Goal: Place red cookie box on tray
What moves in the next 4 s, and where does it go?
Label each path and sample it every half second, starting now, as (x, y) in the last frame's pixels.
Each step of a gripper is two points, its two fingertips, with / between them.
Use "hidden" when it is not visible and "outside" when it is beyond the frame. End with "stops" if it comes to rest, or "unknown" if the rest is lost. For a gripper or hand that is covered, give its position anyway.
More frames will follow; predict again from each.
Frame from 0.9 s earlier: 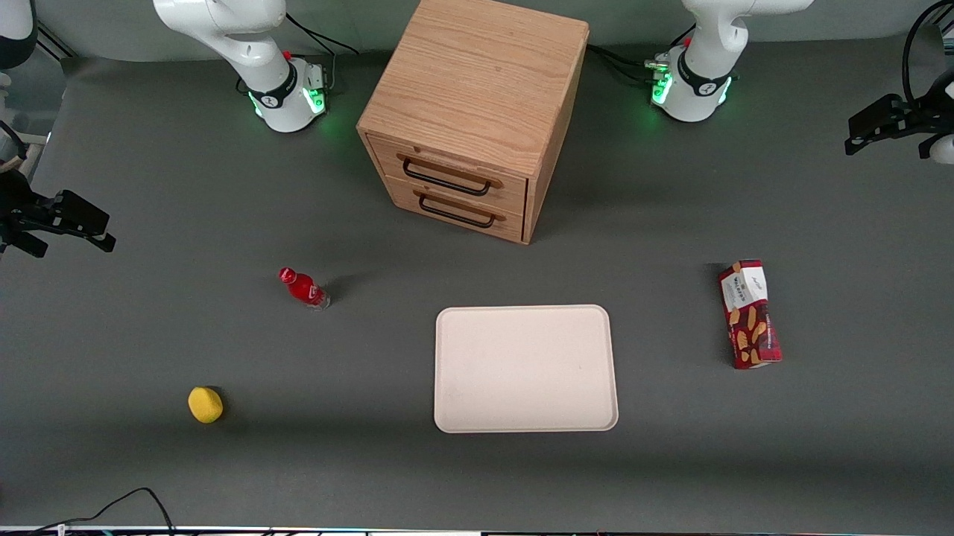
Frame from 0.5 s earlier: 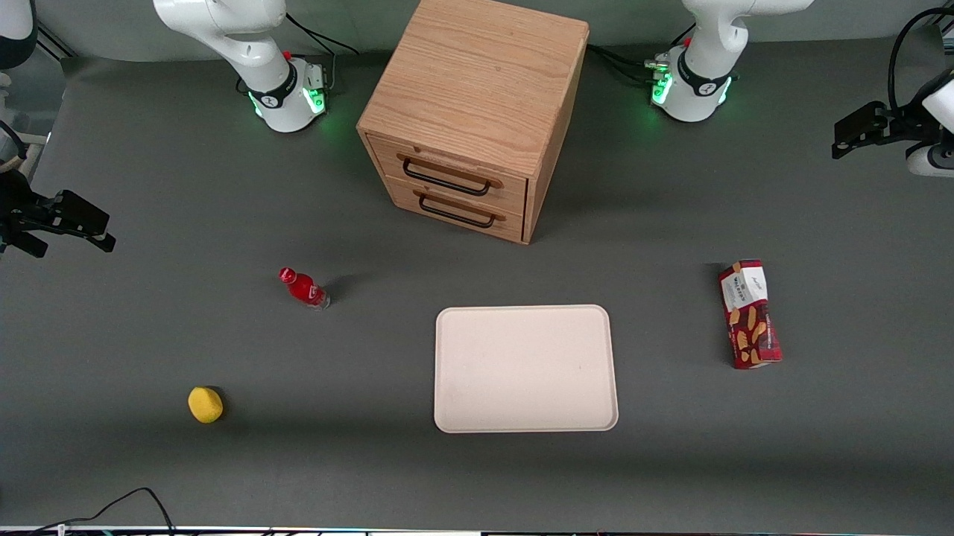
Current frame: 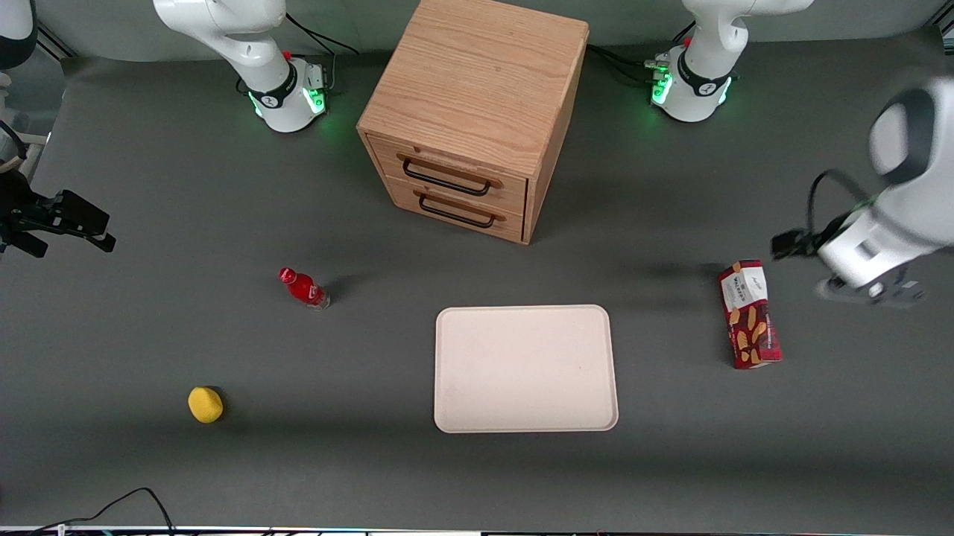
red cookie box: (750, 314) (750, 314) (749, 314) (782, 283) (726, 305) (647, 342) (599, 365) stops
gripper: (776, 256)/(831, 261) (730, 312)/(774, 318) (745, 317)/(755, 319) (777, 294)/(780, 294) (717, 253)/(720, 253) (599, 353)/(601, 353) (598, 369)/(615, 369) (668, 300)/(724, 302) (834, 166)/(900, 174)

